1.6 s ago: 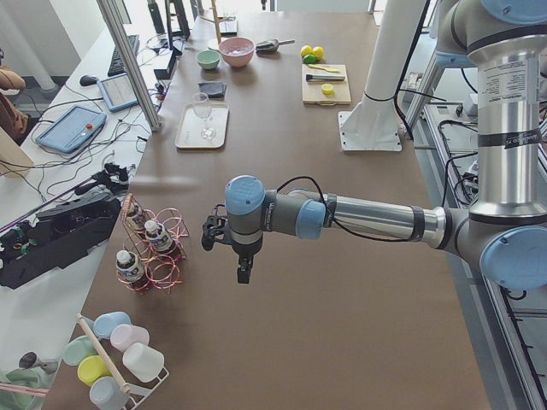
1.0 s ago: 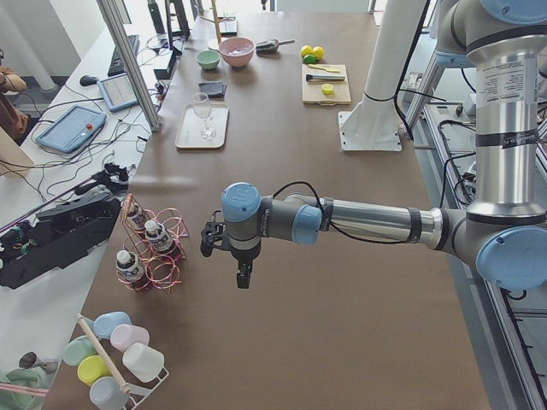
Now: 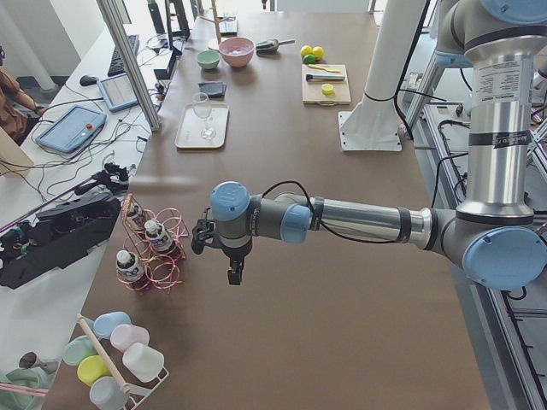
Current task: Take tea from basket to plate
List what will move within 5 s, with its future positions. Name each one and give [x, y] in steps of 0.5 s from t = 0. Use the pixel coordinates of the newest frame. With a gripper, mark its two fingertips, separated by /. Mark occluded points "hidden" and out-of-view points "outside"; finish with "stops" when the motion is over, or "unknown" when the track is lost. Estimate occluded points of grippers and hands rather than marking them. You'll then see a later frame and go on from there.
robot's left gripper: [240, 282]/[244, 254] [238, 275]/[244, 246] [229, 265]/[234, 236] [223, 258]/[210, 233] [197, 220]/[170, 203] [173, 225]/[137, 218] [145, 225]/[109, 222] [139, 221]/[104, 219] [137, 218]/[102, 216] [142, 214]/[109, 212] [141, 215]/[120, 214]

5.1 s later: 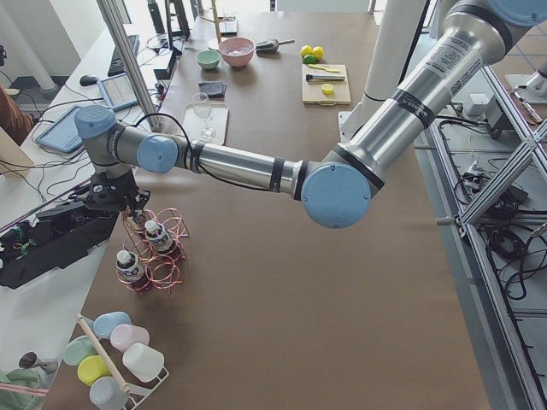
copper wire basket: [154, 248] [158, 245] [177, 214] [204, 171] [231, 132] [248, 123] [265, 113] [279, 106] [281, 107] stops
tea bottle with white cap: [138, 219] [143, 216] [161, 187] [187, 148] [216, 113] [234, 105] [252, 96] [267, 90] [270, 92] stops
tea bottle with white cap: [132, 270] [136, 267] [156, 235] [185, 191] [217, 150] [235, 139] [252, 127] [267, 118] [269, 120] stops
tea bottle with white cap: [162, 241] [168, 237] [187, 206] [213, 164] [241, 127] [258, 117] [275, 107] [289, 99] [291, 100] stops
robot's left gripper: [142, 216]/[120, 214] [135, 216]/[128, 215] [145, 181]/[137, 180] [184, 134]/[177, 134] [226, 92]/[220, 92] [247, 74]/[241, 74] [262, 72]/[257, 72] [272, 68]/[267, 68] [278, 72]/[273, 72] stops
robot's right gripper: [272, 6]/outside [273, 6]/outside [272, 4]/outside [272, 6]/outside [271, 5]/outside [271, 5]/outside [271, 5]/outside [272, 5]/outside [272, 5]/outside [271, 5]/outside [262, 10]/[260, 4]

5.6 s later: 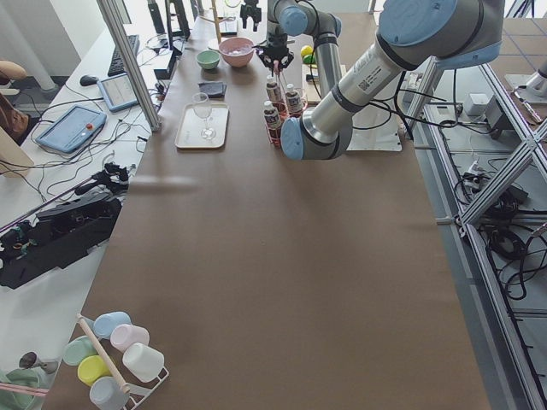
tea bottle with white cap: [274, 95] [275, 95] [275, 94] [275, 94] [275, 94] [275, 94] [275, 94] [273, 93] [271, 91] [265, 78] [258, 66]
robot's right gripper: [253, 31]/[243, 28] [248, 39]/[235, 36] [250, 53]/[233, 49] [261, 60]/[242, 57] [274, 63]/[255, 64] [280, 73]/[262, 74] [279, 78]/[263, 79] [275, 80]/[264, 80] [269, 77]/[263, 77] [265, 65]/[258, 65] [255, 44]/[249, 44]

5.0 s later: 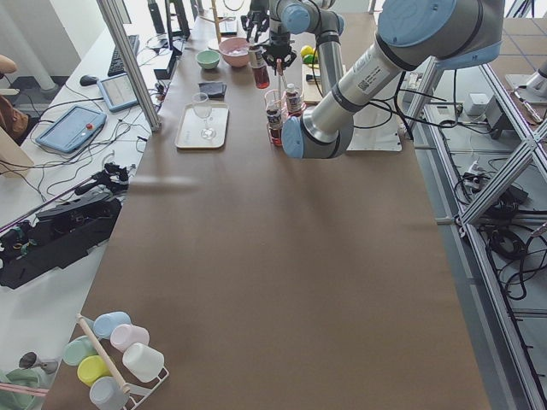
copper wire basket: [285, 111] [283, 110] [269, 108] [248, 115] [223, 138] [197, 161] [179, 183] [167, 205] [160, 221] [161, 226] [163, 231]
tea bottle with white cap: [259, 67] [237, 59] [217, 72] [205, 86] [204, 88] stops
tea bottle with white cap: [274, 123] [274, 122] [258, 120] [233, 129] [204, 153] [176, 178] [154, 202] [140, 224] [132, 239] [133, 242] [134, 245]
tea bottle with white cap: [294, 103] [293, 103] [279, 101] [257, 109] [232, 132] [207, 156] [188, 178] [176, 199] [170, 215] [172, 221] [173, 228]
robot's left gripper: [280, 76]/[275, 76] [280, 76]/[275, 76] [272, 72]/[267, 71] [250, 67]/[245, 67] [216, 90]/[210, 89] [188, 118]/[181, 117] [162, 144]/[155, 144] [150, 162]/[142, 161] [141, 184]/[134, 184] [139, 202]/[132, 201] [137, 209]/[130, 208]
robot's right gripper: [256, 45]/[249, 45] [235, 31]/[229, 30] [207, 45]/[201, 42] [203, 71]/[198, 67] [204, 78]/[199, 75] [204, 78]/[199, 75] [204, 73]/[194, 66] [207, 66]/[193, 57] [209, 53]/[195, 48] [205, 43]/[193, 35] [221, 31]/[214, 24]

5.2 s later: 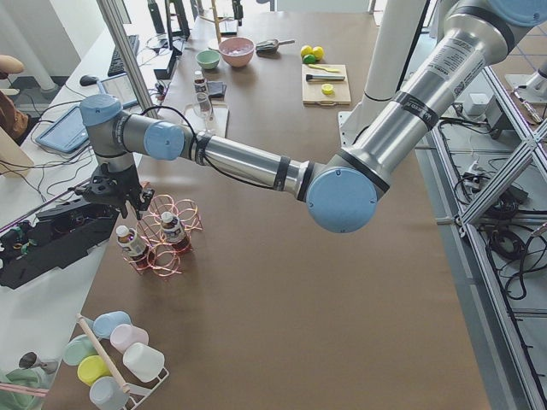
robot's left gripper: [139, 217]/[128, 216] [145, 215]/[120, 212] [163, 222]/[132, 212] [210, 248]/[190, 226] [242, 260]/[229, 233] [261, 281]/[255, 251] [272, 297]/[268, 265] [277, 303]/[269, 269] [276, 301]/[271, 268] [278, 305]/[273, 271] [277, 306]/[274, 272]
robot's right gripper: [234, 27]/[229, 20] [243, 23]/[241, 17] [246, 25]/[244, 19] [260, 25]/[259, 18] [268, 20]/[268, 13] [272, 7]/[270, 0] stops

